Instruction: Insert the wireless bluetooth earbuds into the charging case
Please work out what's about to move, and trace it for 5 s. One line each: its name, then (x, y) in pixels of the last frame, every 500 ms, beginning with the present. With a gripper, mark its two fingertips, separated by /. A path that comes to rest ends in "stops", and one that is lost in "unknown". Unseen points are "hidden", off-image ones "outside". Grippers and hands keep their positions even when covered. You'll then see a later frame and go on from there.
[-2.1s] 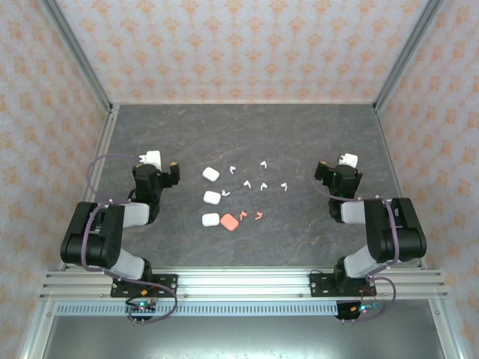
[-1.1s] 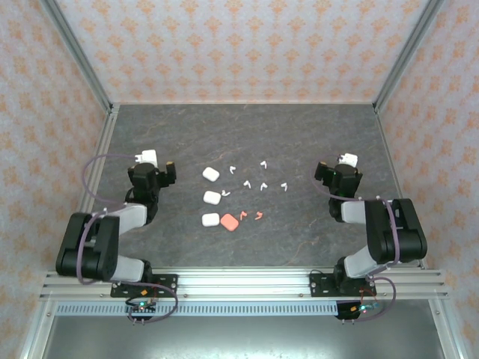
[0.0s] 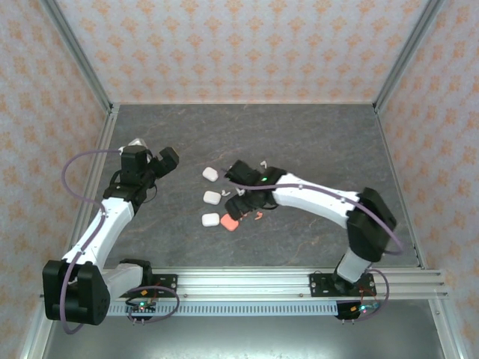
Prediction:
pink charging case: (229, 222) (229, 222) (229, 222) (229, 222) hidden (238, 182) (240, 164) hidden hidden hidden (239, 156)
robot's left gripper: (150, 168)/(171, 154) (146, 170)/(168, 156) (144, 172)/(167, 158) (143, 170)/(166, 156) (142, 165)/(165, 152) (150, 157)/(174, 147) (186, 144)/(205, 144) (220, 156)/(233, 158) (234, 159)/(241, 162) (239, 161)/(242, 162) (236, 157)/(239, 160)
robot's right gripper: (235, 210)/(255, 197) (225, 224)/(238, 210) (225, 229)/(236, 216) (227, 230)/(236, 219) (228, 229)/(236, 220) (240, 218)/(247, 210) (241, 170)/(248, 160) (237, 165)/(242, 154) (237, 165)/(243, 154) (240, 168)/(246, 153) (260, 163)/(274, 143)

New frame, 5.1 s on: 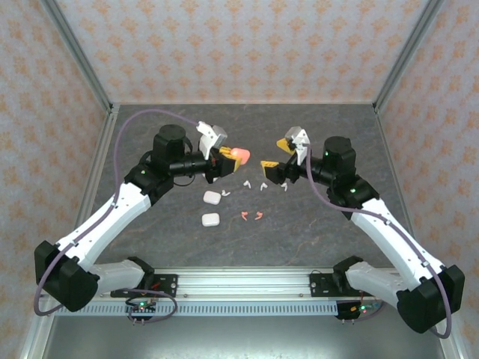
pink charging case: (239, 156) (241, 148) (243, 149) (244, 150) (244, 148) (240, 148) (229, 152) (222, 155) stops
robot's left gripper: (238, 156)/(240, 159) (240, 146)/(242, 151) (242, 149)/(245, 154) (243, 149)/(245, 154) (242, 148)/(245, 153) (242, 151)/(245, 156) (226, 156)/(230, 161) (221, 158)/(224, 163) stops
robot's right gripper: (262, 162)/(277, 144) (263, 156)/(278, 139) (260, 158)/(276, 141) (253, 154)/(269, 138) (252, 146)/(270, 130) (255, 143)/(274, 128) (267, 171)/(280, 167) (244, 208)/(253, 204) (233, 209)/(241, 204) (239, 215)/(246, 211) (242, 215)/(245, 213)

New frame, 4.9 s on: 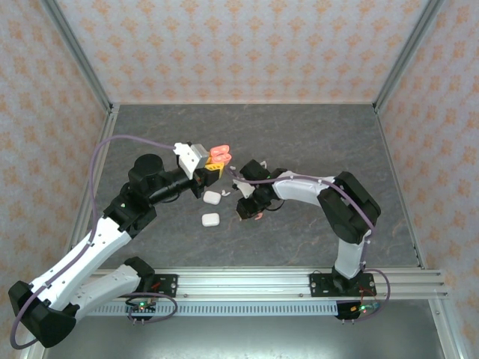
pink charging case: (220, 156) (220, 156) (224, 154) (228, 155) (229, 155) (229, 155) (230, 155) (227, 155) stops
pink earbud: (241, 217) (242, 201) (252, 166) (239, 153) (230, 153) (227, 156) (226, 158) (224, 157) stops
robot's left gripper: (220, 159)/(223, 163) (220, 160)/(223, 164) (224, 158)/(228, 162) (228, 158)/(231, 162) (230, 159)/(233, 163) (230, 159)/(233, 163) (231, 158)/(234, 163) (227, 158)/(230, 163) stops
robot's right gripper: (242, 215)/(245, 213) (245, 200)/(247, 198) (258, 162)/(261, 160) (244, 146)/(248, 144) (234, 152)/(237, 149) (229, 157)/(232, 154) (230, 156)/(239, 146) (258, 156)/(269, 152) (260, 188)/(271, 187) (256, 206)/(267, 205) (254, 215)/(266, 212)

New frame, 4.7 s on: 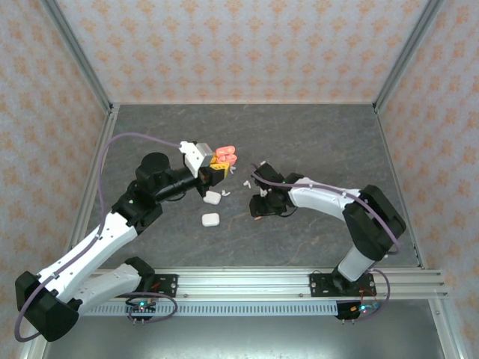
pink charging case: (226, 156) (226, 156) (225, 156) (225, 156) (225, 156) (225, 156) (225, 156) (229, 155) (233, 154) (237, 153) (241, 151)
pink earbud: (222, 159) (222, 159) (222, 159) (222, 159) (222, 159) (222, 159) (222, 158) (225, 157) (230, 156) (233, 155) (237, 153)
pink earbud: (259, 215) hidden hidden hidden hidden hidden hidden hidden hidden hidden (246, 147)
robot's left gripper: (225, 159)/(229, 163) (225, 159)/(228, 164) (225, 159)/(228, 164) (225, 159)/(228, 163) (225, 159)/(228, 163) (225, 159)/(228, 163) (225, 159)/(228, 163) (227, 158)/(230, 162) (236, 155)/(239, 159) (240, 154)/(243, 158) (242, 155)/(245, 159)
robot's right gripper: (255, 212)/(265, 210) (254, 216)/(265, 213) (258, 217)/(268, 214) (259, 214)/(269, 211) (256, 214)/(265, 211) (257, 213)/(262, 211) (257, 207)/(261, 205) (267, 173)/(272, 172) (266, 140)/(271, 138) (248, 142)/(252, 140) (247, 144)/(251, 141)

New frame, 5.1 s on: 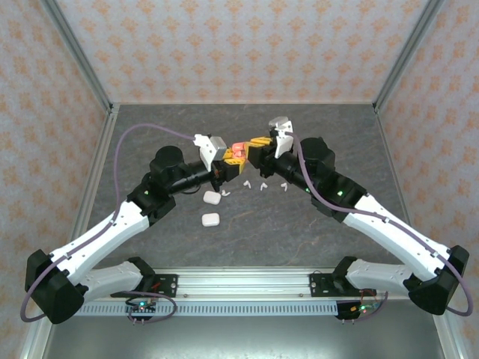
pink charging case: (241, 151) (242, 150) (242, 149) (242, 149) (241, 149) (240, 149) (241, 153) (239, 151) (224, 133) (232, 134) (236, 146)
robot's left gripper: (242, 155)/(245, 159) (242, 155)/(245, 159) (242, 154)/(245, 158) (242, 152)/(245, 156) (243, 152)/(246, 156) (242, 152)/(245, 156) (242, 152)/(244, 156) (238, 151)/(242, 155) (220, 132)/(224, 133) (230, 133)/(234, 133) (232, 146)/(236, 145)
robot's right gripper: (247, 144)/(251, 142) (247, 150)/(252, 147) (252, 147)/(265, 142) (259, 138)/(274, 134) (244, 144)/(251, 141) (244, 145)/(249, 141) (249, 147)/(254, 139) (260, 140)/(275, 135) (285, 146)/(303, 157) (286, 149)/(304, 160) (286, 154)/(305, 165)

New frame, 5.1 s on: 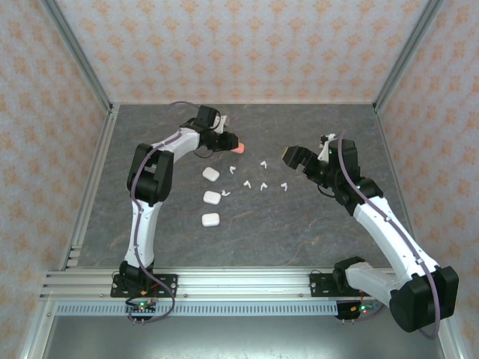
white charging case: (210, 220) (210, 220) (210, 220) (210, 220) (210, 220) (210, 220) (210, 220) (210, 220) (213, 216) (219, 203) (226, 190)
robot's left gripper: (229, 146)/(236, 145) (219, 145)/(229, 144) (194, 132)/(213, 131) (168, 128)/(193, 126) (152, 135)/(178, 130) (151, 139)/(177, 133) (145, 141)/(172, 133) (145, 143)/(172, 136) (145, 143)/(172, 137) (145, 144)/(172, 137) (155, 138)/(182, 134)
robot's right gripper: (286, 154)/(305, 165) (288, 161)/(309, 171) (289, 166)/(312, 173) (269, 177)/(293, 174) (242, 195)/(264, 184) (228, 210)/(244, 192) (219, 232)/(227, 207) (209, 229)/(213, 208) (210, 229)/(213, 212) (214, 226)/(217, 216) (226, 205)/(230, 195)

